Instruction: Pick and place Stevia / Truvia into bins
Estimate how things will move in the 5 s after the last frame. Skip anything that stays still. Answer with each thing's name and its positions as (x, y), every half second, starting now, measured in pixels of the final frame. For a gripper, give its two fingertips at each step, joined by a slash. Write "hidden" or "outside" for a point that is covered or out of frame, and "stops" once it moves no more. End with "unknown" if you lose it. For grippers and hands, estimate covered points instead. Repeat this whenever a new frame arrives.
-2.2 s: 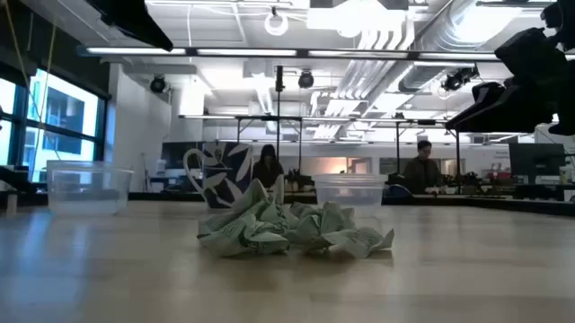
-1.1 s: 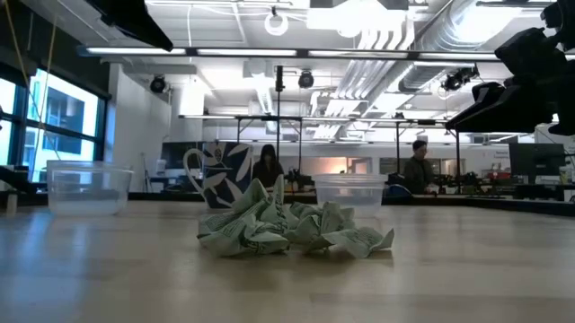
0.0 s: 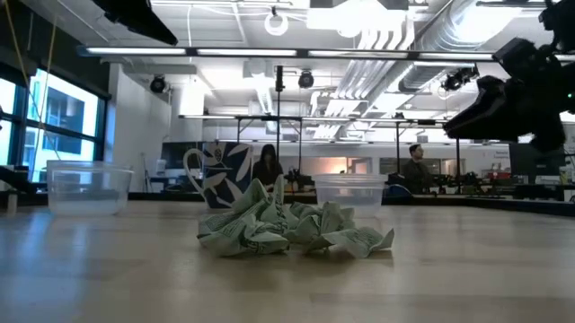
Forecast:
clear plastic tub: (350, 196) (350, 196) (350, 196) (350, 196) (350, 196) (350, 196) (350, 196) (350, 196) (350, 196) (343, 196) (326, 196)
robot's left gripper: (177, 41)/(176, 38) (188, 22)/outside (198, 37)/(207, 18) (202, 33)/(210, 11) (203, 28)/(208, 5) (201, 33)/(207, 11) (220, 26)/(225, 2) (223, 74)/(229, 54) (222, 85)/(230, 65) (223, 87)/(231, 66) (208, 91)/(212, 72)
robot's right gripper: (449, 135)/(445, 128) (448, 135)/(446, 125) (443, 119)/(439, 109) (444, 118)/(439, 108) outside outside (438, 2)/(433, 22) (409, 124)/(414, 128) (384, 174)/(385, 174) (358, 191)/(358, 191) (333, 155)/(333, 155)

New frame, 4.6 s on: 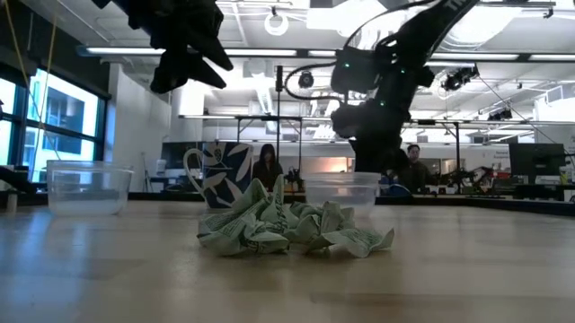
clear plastic tub: (341, 196) (323, 196) stops
crumpled green sweetener packet: (226, 224) (226, 224) (226, 224) (226, 224) (228, 223) (232, 221) (236, 218) (237, 218) (236, 220) (227, 224) (230, 182)
crumpled green sweetener packet: (327, 224) (327, 224) (327, 224) (327, 224) (330, 225) (339, 225) (347, 226) (350, 226) stops
crumpled green sweetener packet: (262, 203) (262, 203) (262, 203) (262, 203) (264, 203) (268, 203) (272, 203) (273, 203) (273, 203) (265, 204) (243, 212)
crumpled green sweetener packet: (358, 241) (358, 241) (358, 241) (358, 241) (360, 241) (365, 242) (370, 242) stops
crumpled green sweetener packet: (295, 218) (295, 218) (295, 218) (295, 218) (297, 217) (302, 216) (307, 214) (309, 214) (309, 214) (310, 216) (313, 219)
crumpled green sweetener packet: (234, 231) (234, 231) (234, 231) (234, 231) (237, 231) (244, 229) (251, 228) stops
crumpled green sweetener packet: (268, 236) (268, 236) (268, 236) (268, 236) (270, 237) (274, 240) (279, 244) stops
robot's left gripper: (222, 87)/(230, 67) (206, 89)/(209, 69) (206, 134)/(197, 117) (221, 163)/(191, 151) (262, 164)/(235, 163) (282, 203)/(250, 206) (278, 194)/(249, 193) (225, 191)/(201, 178) (238, 204)/(236, 188) (247, 227)/(252, 221) (209, 204)/(208, 204)
robot's right gripper: (353, 194)/(353, 194) (353, 157)/(353, 158) (414, 140)/(391, 138) (433, 104)/(404, 112) (453, 100)/(430, 113) (466, 110)/(439, 120) (462, 117)/(438, 123) (450, 117)/(431, 121) (443, 124)/(427, 127) (450, 132)/(432, 131) (446, 132)/(431, 131)

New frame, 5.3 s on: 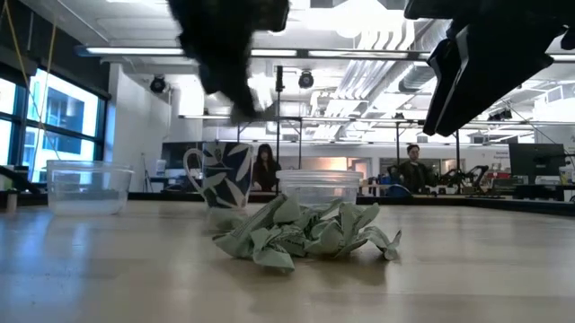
crumpled green sweetener packet: (254, 113) (316, 117) (331, 210) (331, 210) (331, 210) (331, 210) (331, 210) hidden hidden hidden hidden
crumpled green sweetener packet: (352, 228) (352, 228) (352, 228) (352, 228) (352, 228) (352, 228) (352, 230) (351, 235) (350, 240) (350, 240) (344, 238)
crumpled green sweetener packet: (372, 242) (372, 242) (372, 242) (372, 242) (372, 242) (372, 242) (375, 243) (384, 246) (393, 249) stops
robot's left gripper: (258, 115)/(258, 114) (315, 118)/(316, 116) (313, 134)/(320, 124) (224, 129)/(203, 118) (101, 125)/(68, 112) (94, 127)/(64, 116) (102, 130)/(75, 121) (107, 130)/(82, 123) (107, 130)/(82, 123) (104, 132)/(80, 125) (114, 133)/(95, 128)
robot's right gripper: (440, 134)/(427, 132) (445, 140)/(432, 135) (446, 143)/(433, 136) (419, 123)/(406, 125) (390, 187)/(356, 180) (380, 211)/(355, 215) (359, 227)/(342, 232) (347, 230)/(341, 228) (347, 225)/(324, 215) (344, 244)/(305, 226) (334, 245)/(313, 234)

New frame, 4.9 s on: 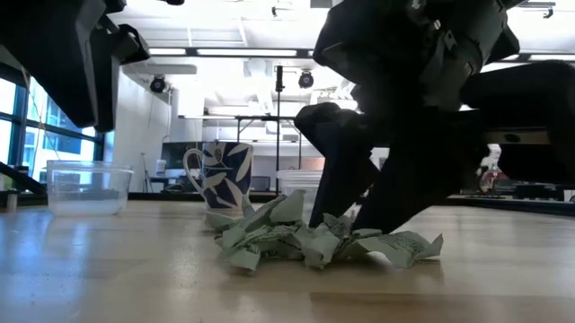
crumpled green sweetener packet: (349, 241) (323, 226) (352, 118) (322, 207) stops
crumpled green sweetener packet: (226, 222) (221, 219) (217, 222) (217, 222) (217, 222) (217, 222) (217, 222) (217, 222) (228, 214) (256, 193) (301, 147)
crumpled green sweetener packet: (314, 229) (293, 220) (289, 213) (291, 213) (291, 213) (291, 213) (291, 213) (291, 213) (296, 212) (307, 211) (314, 211)
crumpled green sweetener packet: (254, 224) (233, 231) stops
robot's left gripper: (110, 133)/(90, 127) (117, 134)/(99, 129) (148, 132)/(138, 127) (149, 130)/(140, 123) (191, 135)/(184, 128) (243, 137)/(224, 130) (235, 176)/(225, 176) (226, 215)/(214, 216) (238, 230)/(232, 233) (249, 233)/(248, 234) (319, 133)/(319, 133)
robot's right gripper: (344, 249)/(314, 234) (322, 233)/(321, 232) (363, 128)/(363, 128) (326, 151)/(326, 150) (385, 116)/(374, 114) (501, 108)/(478, 106) (538, 142)/(515, 136) (520, 145)/(500, 138) (511, 146)/(494, 139) (498, 147)/(485, 140) (486, 144)/(476, 136)

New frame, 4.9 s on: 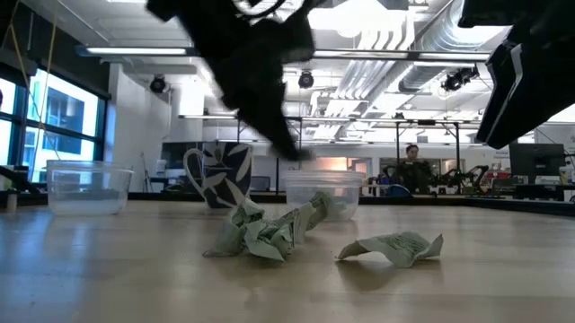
crumpled green sweetener packet: (294, 154) (323, 140) (329, 205) stops
crumpled green sweetener packet: (393, 249) (393, 249) (393, 249) (393, 249) (393, 249) (393, 249) (384, 248) (386, 187) (363, 192) (340, 197) (316, 202)
robot's left gripper: (298, 156)/(298, 156) (328, 140)/(329, 140) (315, 154)/(322, 148) (251, 151)/(240, 149) (201, 148)/(184, 145) (202, 151)/(188, 149) (201, 156)/(188, 156) (218, 152)/(209, 151) (210, 147)/(204, 147) (202, 140)/(200, 138) (226, 140)/(225, 137)
robot's right gripper: (489, 144)/(478, 137) (479, 141)/(470, 133) (475, 141)/(466, 132) (444, 146)/(394, 145) (430, 231)/(368, 206) (441, 291)/(372, 256) (397, 283)/(378, 271) (385, 190)/(385, 189) (333, 156)/(333, 156) (320, 158)/(319, 155) (366, 124)/(359, 117)

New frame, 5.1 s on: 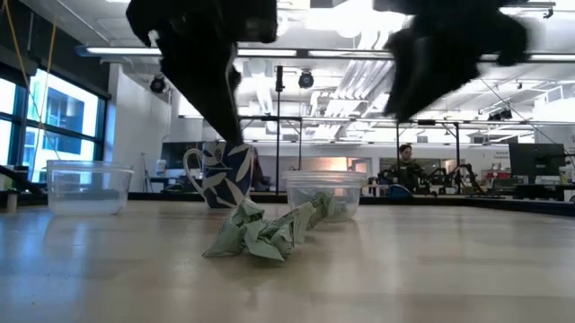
crumpled green sweetener packet: (314, 211) (314, 211) (314, 211) (306, 215) (299, 219) (291, 223) (299, 161) (333, 133) (395, 200) (392, 205) (392, 205)
robot's left gripper: (240, 145)/(236, 141) (292, 155)/(284, 144) (307, 180)/(307, 171) (309, 197)/(315, 183) (307, 217)/(311, 215) (309, 228)/(312, 229) (288, 228)/(288, 228) (328, 141)/(328, 142) (329, 145)/(331, 144) (326, 133)/(329, 130) (284, 127)/(286, 121)
robot's right gripper: (397, 122)/(384, 115) (488, 113)/(465, 109) (508, 137)/(476, 127) (481, 143)/(459, 131) (485, 147)/(462, 135) (486, 148)/(463, 135) (488, 150)/(465, 136) (484, 150)/(465, 137) (490, 152)/(474, 138) (523, 176)/(505, 155) (447, 164)/(422, 153)

